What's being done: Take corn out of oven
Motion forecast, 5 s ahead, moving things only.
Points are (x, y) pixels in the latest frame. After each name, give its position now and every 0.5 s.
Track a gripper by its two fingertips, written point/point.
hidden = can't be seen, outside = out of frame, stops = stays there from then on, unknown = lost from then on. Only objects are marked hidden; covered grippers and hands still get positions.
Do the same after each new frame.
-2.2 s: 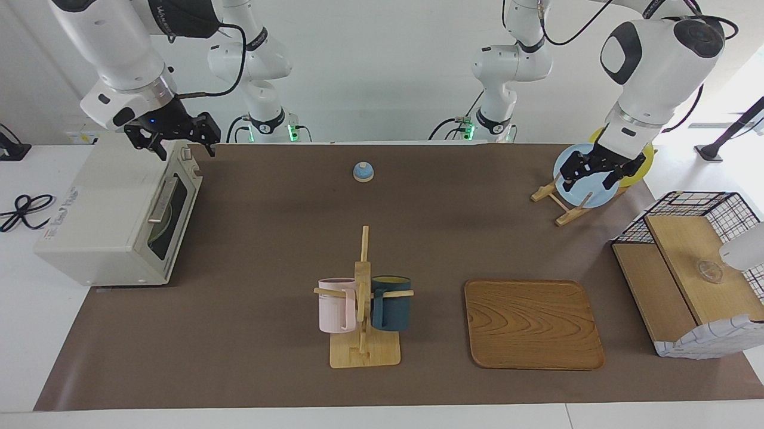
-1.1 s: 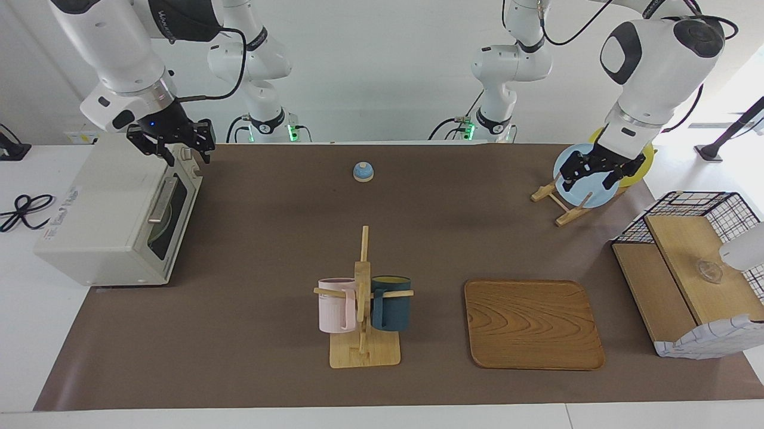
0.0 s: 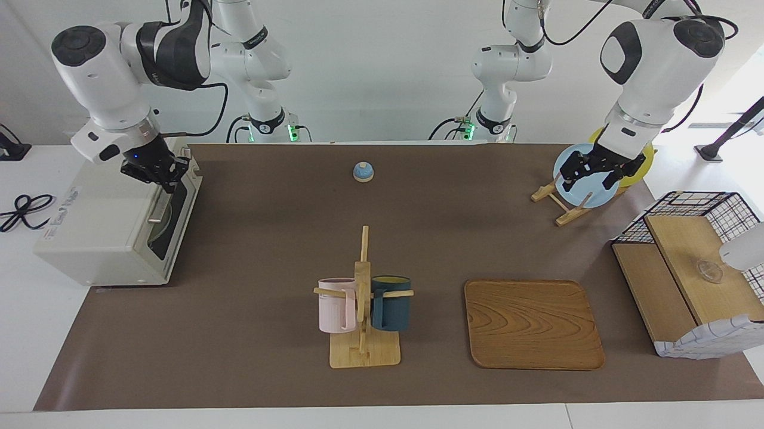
toaster oven door: (171, 218) (171, 218) (171, 218) (172, 218) (177, 217) (186, 217) (196, 221) (206, 229) (210, 234) stops
pale green plate: hidden hidden hidden hidden (144, 220) (149, 220) (154, 221) (161, 222) (166, 223) (169, 224) (173, 224)
yellow corn cob: hidden hidden hidden hidden (148, 217) (152, 216) (158, 216) (168, 216) (175, 218) stops
robot's right gripper: (170, 191)/(170, 191) (165, 195)/(166, 195) (163, 199)/(164, 199) (166, 199)/(166, 199) (183, 203)/(183, 203) (204, 210)/(205, 210) (219, 219)/(219, 219) (237, 234)/(237, 234) (242, 240)/(242, 240) (246, 239)/(246, 239) (228, 222)/(235, 222)

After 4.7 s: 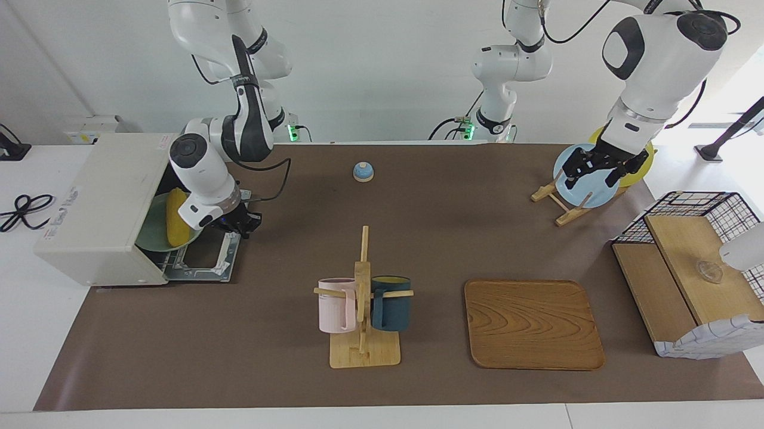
pale green plate: (170, 224) (174, 224) (174, 224) (174, 224) (178, 224) (195, 223) (271, 216) (338, 213) (376, 219) (381, 224) (381, 225)
yellow corn cob: (177, 218) (178, 218) (178, 218) (178, 218) (172, 219) (182, 218) (259, 211) (329, 209) (369, 215) (375, 220) (376, 221)
robot's left gripper: (571, 186)/(609, 184) (572, 186)/(609, 184) (572, 187)/(610, 184) (565, 197)/(602, 194) (553, 205)/(590, 205) (553, 205)/(590, 206) (556, 207)/(593, 207) (562, 208)/(599, 208) (567, 212)/(605, 213) stops
robot's right gripper: (246, 237)/(246, 237) (210, 218)/(223, 218) (202, 219)/(214, 220) (200, 215)/(211, 216) (201, 216)/(202, 216) (223, 212)/(224, 212) (300, 204)/(301, 204) (384, 214)/(385, 214) (412, 217)/(413, 217) (411, 223)/(412, 223) (407, 229)/(425, 231)

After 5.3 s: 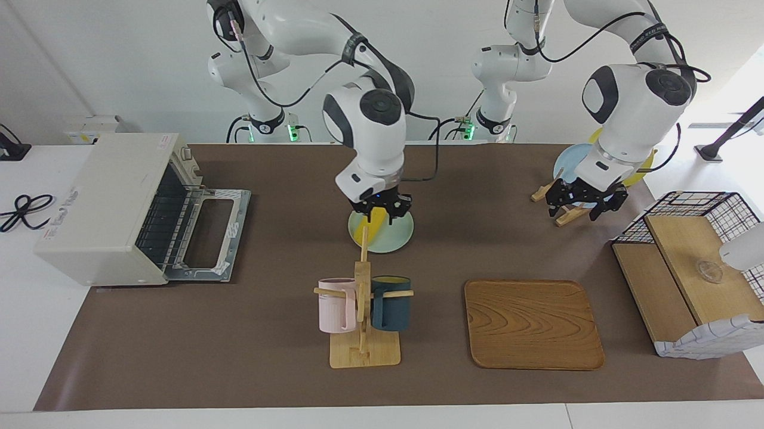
yellow corn cob: (372, 220) (372, 220) (372, 220) (372, 220) (372, 220) (372, 221) (371, 221) (370, 222) (378, 223) (451, 223) (504, 253)
robot's left gripper: (554, 215)/(592, 218) (496, 215)/(532, 223) (419, 213)/(452, 223) (368, 210)/(398, 224) (358, 217)/(386, 231) (357, 219)/(384, 232) (357, 219)/(384, 233) (362, 224)/(378, 232) (368, 225)/(385, 232) (439, 227)/(459, 232) (495, 263)/(516, 264)
robot's right gripper: (369, 220)/(388, 222) (276, 189)/(300, 192) (216, 178)/(255, 180) (203, 177)/(246, 177) (192, 160)/(236, 158) (193, 162)/(236, 160) (207, 175)/(244, 173) (251, 205)/(254, 204) (261, 215)/(261, 215) (254, 214)/(254, 214) (249, 214)/(250, 214)

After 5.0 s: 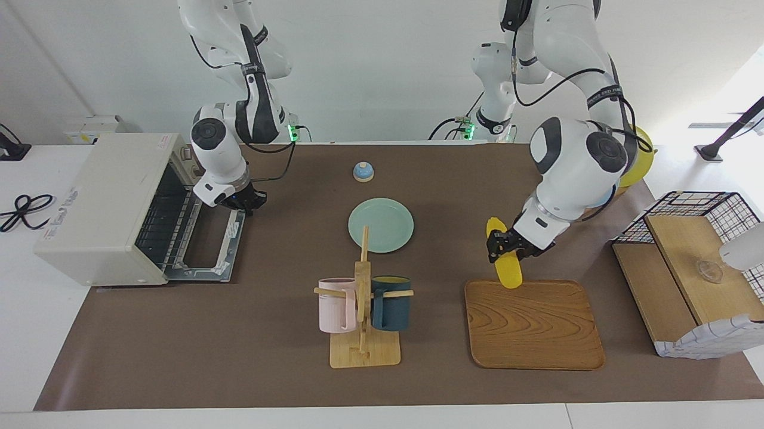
toaster oven door: (210, 235) (199, 224) (181, 217) (172, 218) stops
yellow corn cob: (504, 253) (526, 306) (535, 318) (534, 322) stops
robot's left gripper: (495, 263)/(515, 263) (520, 318)/(538, 316) (527, 328)/(547, 326) (526, 331)/(546, 329) (526, 331)/(546, 329) (520, 328)/(555, 327) (534, 304)/(570, 303) (555, 253)/(593, 251) (573, 199)/(614, 196) (576, 166)/(614, 162) (568, 172)/(606, 169)
robot's right gripper: (249, 214)/(250, 214) (227, 207)/(227, 207) (195, 198)/(195, 198) (170, 194)/(171, 194) (166, 194)/(166, 194) (163, 192)/(163, 192) (178, 171)/(184, 170) (170, 168)/(209, 160) (172, 168)/(215, 161) (174, 164)/(217, 159) (174, 162)/(216, 158)

